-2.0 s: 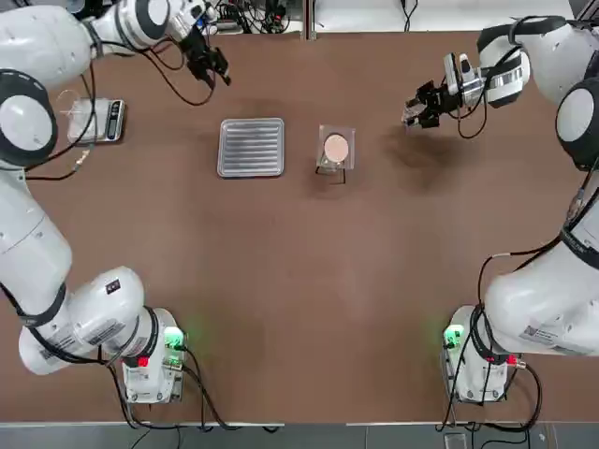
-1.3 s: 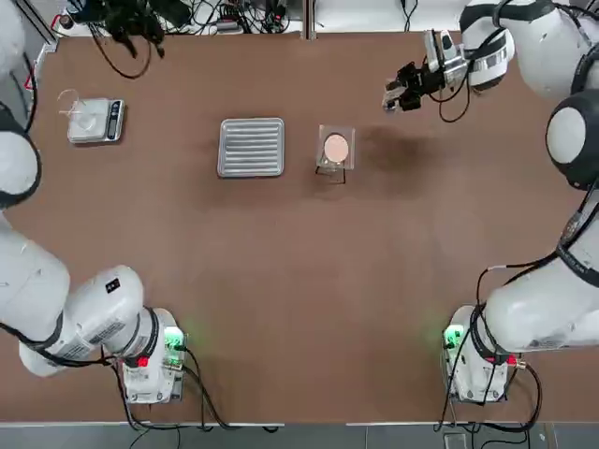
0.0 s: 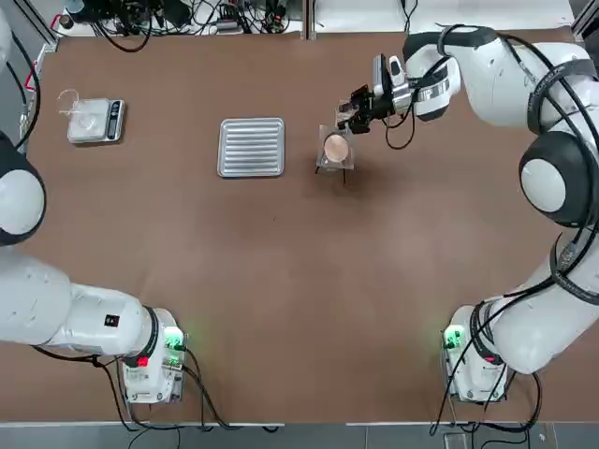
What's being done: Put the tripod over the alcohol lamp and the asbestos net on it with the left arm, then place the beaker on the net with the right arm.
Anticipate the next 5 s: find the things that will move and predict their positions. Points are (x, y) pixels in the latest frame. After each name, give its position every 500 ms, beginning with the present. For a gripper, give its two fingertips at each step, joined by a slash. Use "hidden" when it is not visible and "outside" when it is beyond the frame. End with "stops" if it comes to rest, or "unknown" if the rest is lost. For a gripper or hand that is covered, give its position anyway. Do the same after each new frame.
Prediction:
clear glass beaker: (344, 115) (337, 125) (335, 127) (334, 132) stops
left gripper: (133, 27)/(162, 26) (124, 17)/(153, 16) stops
right gripper: (340, 108)/(338, 126) (333, 118)/(331, 136) (332, 119)/(330, 137) (331, 125)/(329, 142) (330, 129)/(328, 147) (329, 131)/(328, 149) (330, 129)/(329, 149) (332, 126)/(330, 150) (334, 123)/(331, 151) (337, 123)/(335, 148) (346, 117)/(343, 140)

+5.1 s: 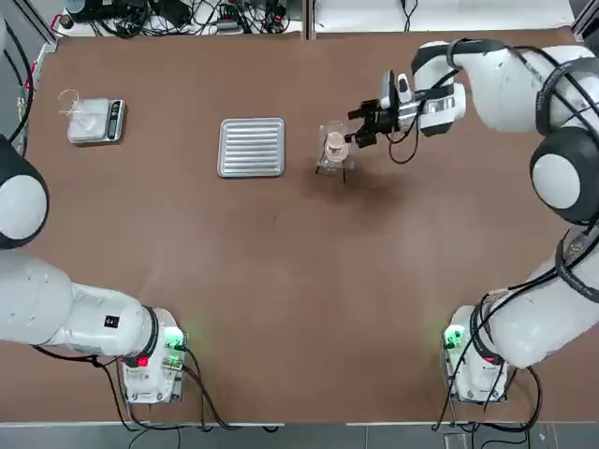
right gripper: (348, 115)/(344, 138) (358, 109)/(355, 133) (374, 85)/(373, 108) (381, 65)/(380, 88) (396, 46)/(394, 70) (420, 33)/(411, 56) (434, 20)/(424, 35) (435, 6)/(429, 20) outside outside outside

